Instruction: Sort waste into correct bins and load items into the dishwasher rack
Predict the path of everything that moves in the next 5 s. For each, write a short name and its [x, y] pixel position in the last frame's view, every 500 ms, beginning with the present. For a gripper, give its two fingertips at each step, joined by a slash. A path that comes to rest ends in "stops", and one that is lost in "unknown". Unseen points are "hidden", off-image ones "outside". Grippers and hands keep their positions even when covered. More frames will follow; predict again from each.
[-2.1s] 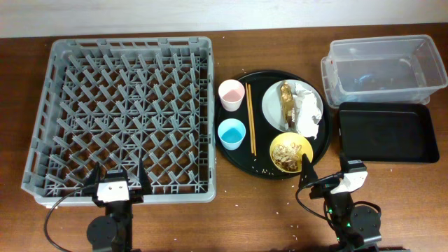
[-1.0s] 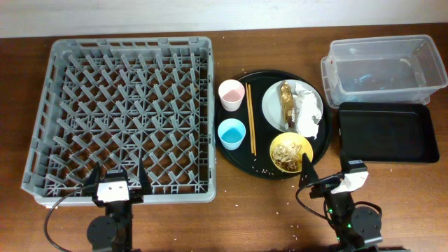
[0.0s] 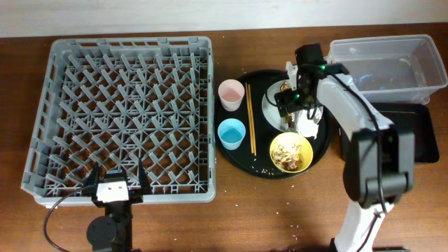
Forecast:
gold wrapper: [287, 106] [302, 64] [325, 59] [349, 67] [365, 73] [365, 73] [365, 73] [365, 73] [365, 73] hidden [365, 73]
crumpled white napkin: [307, 111] [315, 79] [336, 73] [362, 77] [379, 80] stops
yellow bowl: [291, 152] [291, 152] [291, 152] [291, 152] [291, 152] [308, 143] [357, 117] [382, 117] [366, 125] [303, 136] [289, 145]
food scraps: [288, 156] [288, 156] [288, 156] [288, 156] [288, 156] [307, 149] [364, 127] [370, 127] [363, 133] stops
robot's left gripper: [97, 166]/[136, 160] [97, 166]/[136, 160] [97, 166]/[136, 160] [97, 166]/[136, 160] [97, 166]/[136, 160] [97, 166]/[136, 160] [97, 166]/[136, 160] [97, 166]/[136, 160] [97, 166]/[136, 160] [97, 166]/[136, 160] [81, 141]/[126, 137]
robot's right gripper: [280, 109]/[309, 101] [301, 107]/[301, 107] [390, 34]/[402, 46] [289, 103]/[315, 108] [267, 142]/[275, 144] [273, 147]/[273, 147] [363, 98]/[363, 98] [386, 96]/[386, 96] [404, 112]/[404, 112] [276, 129]/[276, 129] [252, 115]/[269, 116]

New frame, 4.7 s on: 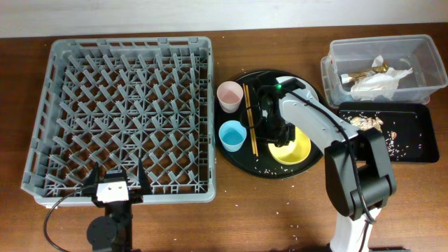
blue cup: [232, 135] [232, 133] [222, 124] [182, 95] [179, 95] [184, 105] [190, 154] stops
pink cup: [230, 96] [230, 96] [230, 96] [230, 96] [230, 96] [230, 96] [230, 96] [225, 94] [203, 87] [182, 79] [173, 82]
robot's left gripper: [97, 166]/[136, 160] [118, 91]/[152, 95] [167, 101]/[180, 102] [187, 104]/[186, 103] [182, 103]/[181, 102] [177, 116]/[195, 115] [176, 155]/[198, 160] [151, 119]/[176, 114] [186, 86]/[184, 86] [183, 85]/[182, 86] [174, 84]/[172, 84]
robot's right gripper: [267, 143]/[275, 143] [246, 109]/[262, 110] [242, 107]/[242, 107] [189, 98]/[189, 98] [184, 104]/[184, 104] [283, 80]/[307, 85] [272, 87]/[298, 90] [235, 99]/[239, 99] [211, 62]/[212, 62] [176, 81]/[181, 82] [182, 85]/[182, 85]

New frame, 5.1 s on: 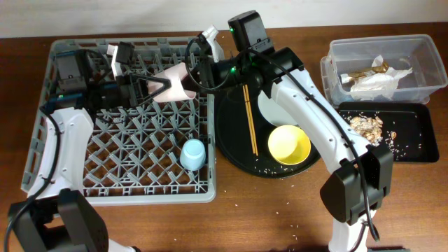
yellow bowl: [289, 145] [289, 145] [289, 145] [289, 145] [289, 145] [289, 145] [289, 145] [287, 146] [285, 147] hidden [173, 55]
pink cup: [173, 84] [171, 78] [177, 75] [180, 69] [183, 87] [195, 124] stops
robot's left gripper: [170, 84]/[168, 83] [170, 83]/[168, 82] [170, 82]/[168, 82] [175, 78]/[175, 80] [165, 93]/[186, 95] [175, 109]/[203, 115] [214, 64]/[243, 68] [245, 114]/[266, 115] [263, 136]/[275, 143] [187, 62]/[187, 62] [162, 50]/[162, 50]
robot's right gripper: [182, 85]/[182, 85] [177, 77]/[178, 77] [177, 75]/[177, 75] [193, 68]/[203, 69] [266, 82]/[280, 88] [272, 88]/[287, 93] [296, 73]/[315, 78] [312, 72]/[345, 87] stops

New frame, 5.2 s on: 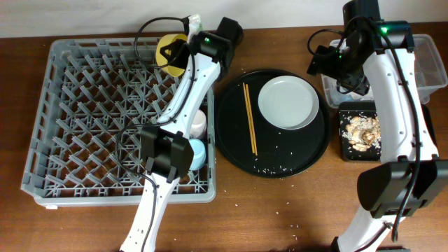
yellow bowl: [173, 55] [183, 68] [188, 73] stops
pale grey plate: [288, 102] [288, 102] [288, 102] [291, 105] [293, 106] hidden hidden [158, 65] stops
wooden chopstick: [252, 120] [252, 120] [252, 120] [252, 119] [251, 118] [251, 118] [251, 118] [254, 118] [259, 118] [259, 118] [272, 118]
robot's left gripper: [161, 51]/[161, 51] [173, 59]/[183, 65] [215, 58]/[238, 64] [255, 99]/[269, 101] [256, 95]/[256, 95] [129, 42]/[129, 42] [188, 43]/[213, 47] [247, 108]/[266, 112] [248, 110]/[266, 114] [233, 101]/[250, 104] [238, 99]/[255, 102]

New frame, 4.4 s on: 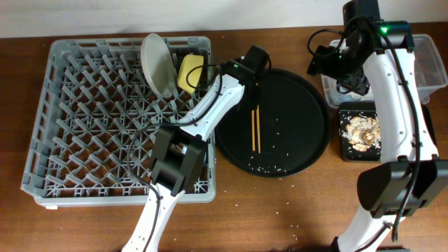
wooden chopstick: [253, 115] [249, 116] [245, 117] [226, 118] [199, 121] [171, 123] [165, 124] stops
wooden chopstick: [258, 118] [270, 118] [283, 119] [288, 119] [288, 119] [288, 119] [248, 118] [197, 116] [147, 114] [155, 126] [163, 138]
robot's left gripper: [232, 98]/[250, 102] [238, 99]/[255, 102] [240, 105]/[255, 108] [207, 59]/[207, 59] [158, 104]/[176, 105] [274, 95]/[294, 102] [279, 114]/[289, 119] [272, 111]/[272, 111] [145, 101]/[145, 101] [152, 129]/[169, 129] [103, 111]/[149, 105]

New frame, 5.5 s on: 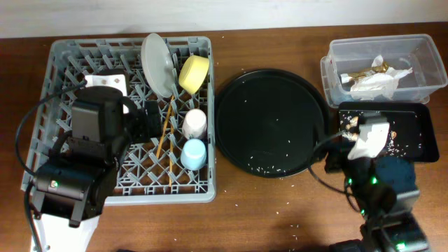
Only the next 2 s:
robot's left gripper: [103, 110]/[149, 105] [104, 111]/[149, 105] [105, 115]/[150, 110] [106, 161]/[146, 159] [109, 162]/[148, 161]
robot's right gripper: [314, 116]/[355, 112] [306, 155]/[341, 150] stops

